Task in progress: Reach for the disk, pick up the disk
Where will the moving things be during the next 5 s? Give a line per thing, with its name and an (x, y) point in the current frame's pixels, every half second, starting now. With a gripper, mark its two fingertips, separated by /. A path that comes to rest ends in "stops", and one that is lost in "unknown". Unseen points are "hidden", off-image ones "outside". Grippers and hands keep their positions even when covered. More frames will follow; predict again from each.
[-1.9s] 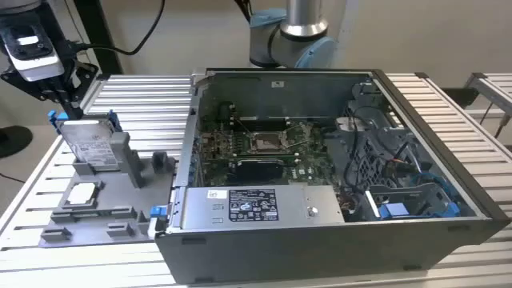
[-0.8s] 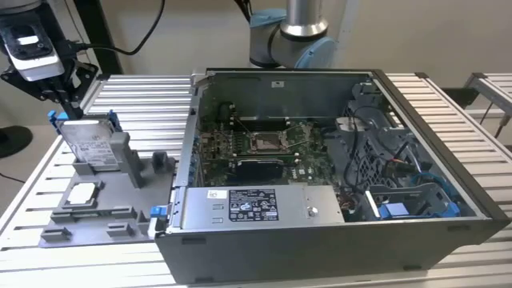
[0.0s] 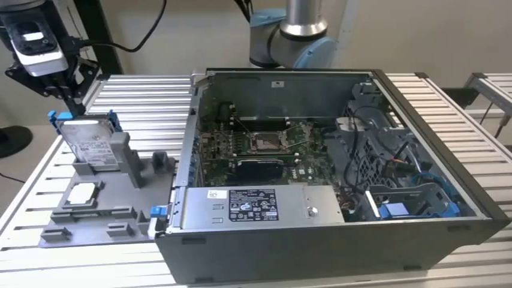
gripper: (81, 112)/(81, 112) (81, 106)/(81, 106) (73, 106)/(73, 106) (66, 107)/(66, 107) (62, 107)/(62, 107) stops

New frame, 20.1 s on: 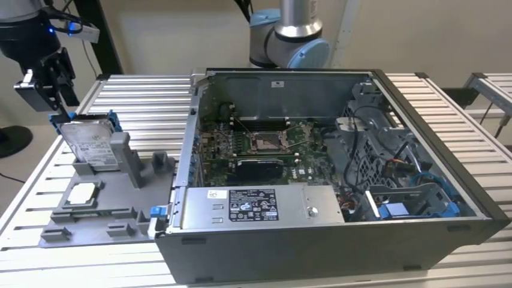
gripper: (69, 114)/(69, 114) (69, 114)/(69, 114) (73, 97)/(61, 126) (74, 100)/(63, 130) (76, 104)/(65, 134) (78, 108)/(67, 137) (80, 111)/(69, 141) (82, 115)/(71, 144) (84, 118)/(73, 148) stops

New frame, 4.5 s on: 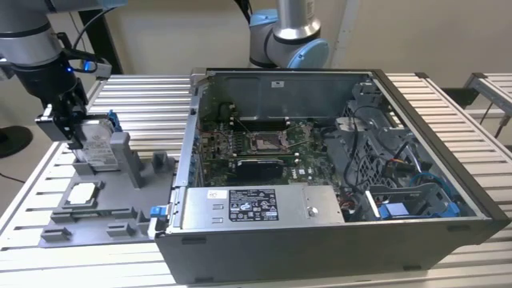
gripper: (85, 120)/(74, 149) (85, 120)/(74, 150) (85, 121)/(74, 150) (86, 121)/(75, 151) (86, 121)/(75, 151) (83, 140)/(83, 140) stops

